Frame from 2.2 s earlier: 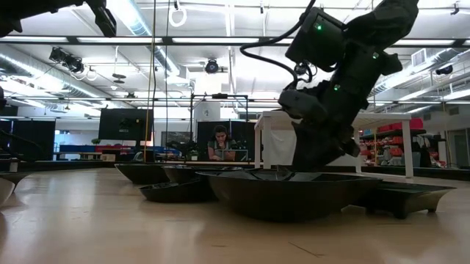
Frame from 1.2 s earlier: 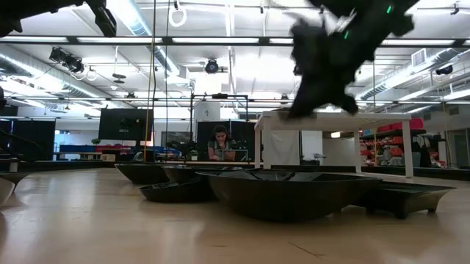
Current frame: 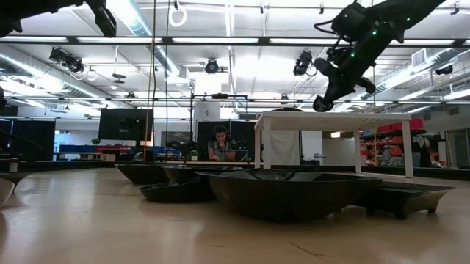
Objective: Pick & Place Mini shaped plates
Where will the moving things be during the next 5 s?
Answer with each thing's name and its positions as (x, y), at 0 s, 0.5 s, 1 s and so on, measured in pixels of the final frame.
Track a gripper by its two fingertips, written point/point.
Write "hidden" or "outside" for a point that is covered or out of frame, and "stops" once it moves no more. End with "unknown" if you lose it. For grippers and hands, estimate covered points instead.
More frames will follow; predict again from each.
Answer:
robot's right gripper: (323, 103)/(323, 103) (319, 102)/(322, 102) (308, 100)/(310, 101) (313, 110)/(315, 110) (313, 112)/(315, 112) (319, 106)/(321, 106) (326, 117)/(326, 117) (317, 113)/(318, 113) (318, 116)/(318, 116) (310, 90)/(310, 90) (302, 66)/(302, 67)

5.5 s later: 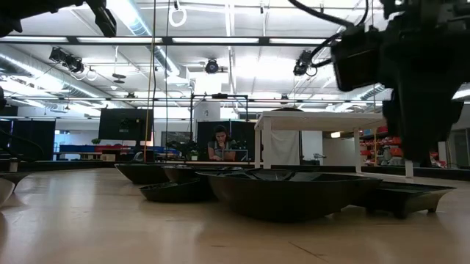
square footed black dish: (402, 199) (398, 200) (393, 201) (392, 202) (394, 202) (373, 153) (352, 104) (345, 99) (343, 109) hidden hidden
glossy black oval bowl: (289, 196) (283, 197) (276, 198) (273, 198) (273, 198) (271, 199) stops
robot's right gripper: (414, 140)/(413, 160) (379, 179)/(383, 194) (366, 175)/(369, 186) (382, 175)/(382, 192) (381, 188)/(379, 193) (346, 84)/(346, 84) (349, 63)/(349, 63) (350, 97)/(350, 97) (347, 102)/(348, 103) (338, 97)/(345, 99) (305, 85)/(307, 86)

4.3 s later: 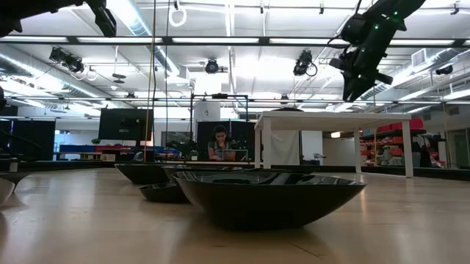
robot's right gripper: (343, 100)/(350, 102) (327, 95)/(332, 96) (272, 56)/(272, 56) (228, 70)/(229, 80) (197, 155)/(203, 160) (204, 166)/(207, 168) (206, 178)/(207, 180) (206, 141)/(206, 141) (209, 125)/(210, 128) (200, 166)/(203, 170) (198, 140)/(202, 145)

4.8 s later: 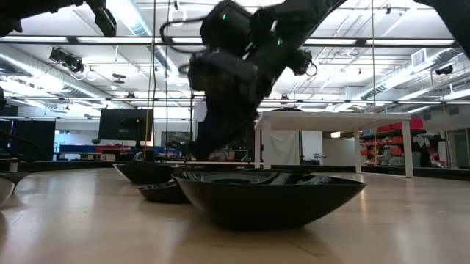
shallow black oval dish: (210, 177) (210, 177) (210, 177) (211, 177) (213, 173) (229, 81) (272, 81) (285, 101) (288, 111) stops
robot's right gripper: (196, 155)/(198, 158) (209, 161)/(214, 166) (208, 162)/(212, 166) (204, 172)/(209, 176) (204, 171)/(205, 172) (227, 77)/(228, 77) (279, 73)/(279, 73) (292, 100)/(292, 100) (288, 101)/(294, 104) (267, 60)/(271, 66) (247, 51)/(245, 65)

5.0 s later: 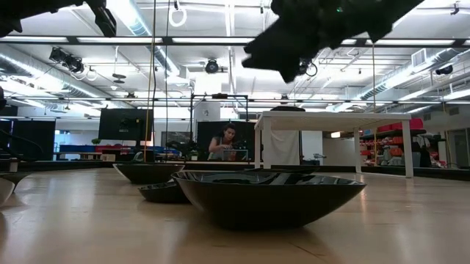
small square black dish: (279, 178) (279, 178) (279, 178) (279, 178) (274, 154) (317, 74) (350, 86) (346, 101) (346, 108) stops
robot's right gripper: (247, 51)/(245, 65) (268, 107)/(276, 116) (269, 166)/(270, 160) (273, 180)/(270, 174) (272, 164)/(272, 163) (309, 45)/(309, 45) (347, 86)/(347, 86) (346, 100)/(345, 99) (346, 108)/(345, 107) (347, 109)/(344, 104) (344, 104)/(343, 98)

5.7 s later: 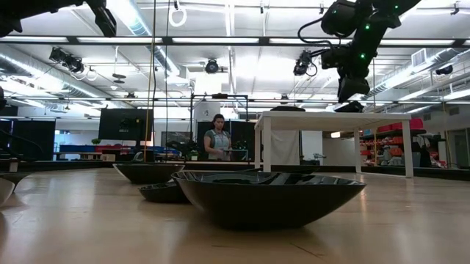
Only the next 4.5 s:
robot's right gripper: (340, 103)/(339, 97) (356, 88)/(359, 88) (357, 108)/(357, 108) (344, 103)/(344, 103) (316, 87)/(316, 87) (259, 65)/(259, 65) (314, 170)/(314, 171) (289, 165)/(289, 165) (290, 161)/(292, 162) (273, 172)/(289, 179)

